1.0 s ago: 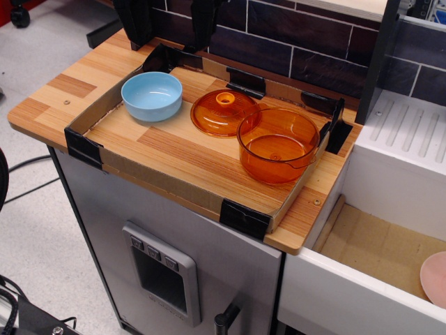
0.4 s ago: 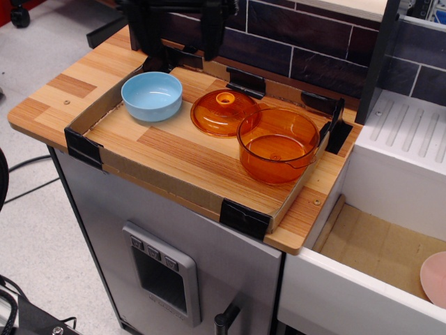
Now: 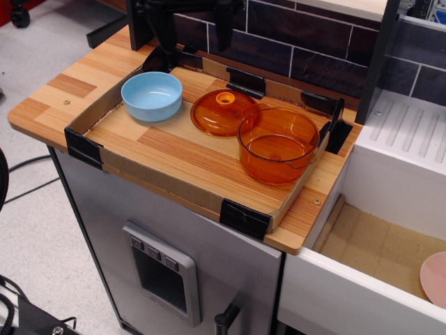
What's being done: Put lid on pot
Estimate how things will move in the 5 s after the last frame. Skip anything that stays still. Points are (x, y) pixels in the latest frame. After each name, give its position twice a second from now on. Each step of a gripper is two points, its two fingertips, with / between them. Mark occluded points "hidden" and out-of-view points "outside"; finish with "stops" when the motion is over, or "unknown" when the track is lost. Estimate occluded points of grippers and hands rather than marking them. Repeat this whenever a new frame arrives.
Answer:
orange transparent lid: (225, 112) (225, 112) (225, 112) (225, 112) (225, 112) (225, 112) (225, 112) (229, 64) (237, 50) (260, 85) (274, 108)
black robot gripper: (169, 52)/(224, 50) (183, 59)/(234, 55) (207, 82)/(254, 78) (212, 98)/(259, 95) (207, 99)/(256, 98) (201, 107)/(249, 106) (212, 110)/(240, 108) (217, 62)/(244, 58) (224, 47)/(251, 43) (246, 80)/(276, 77) (260, 105)/(291, 103)

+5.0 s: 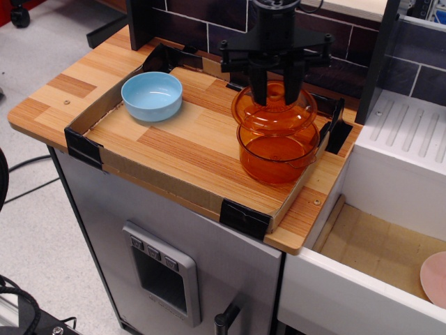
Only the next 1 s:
orange transparent lid: (274, 108) (274, 119) (273, 124)
black robot gripper: (260, 105)/(291, 103) (257, 114)/(296, 113) (247, 117)/(304, 117)

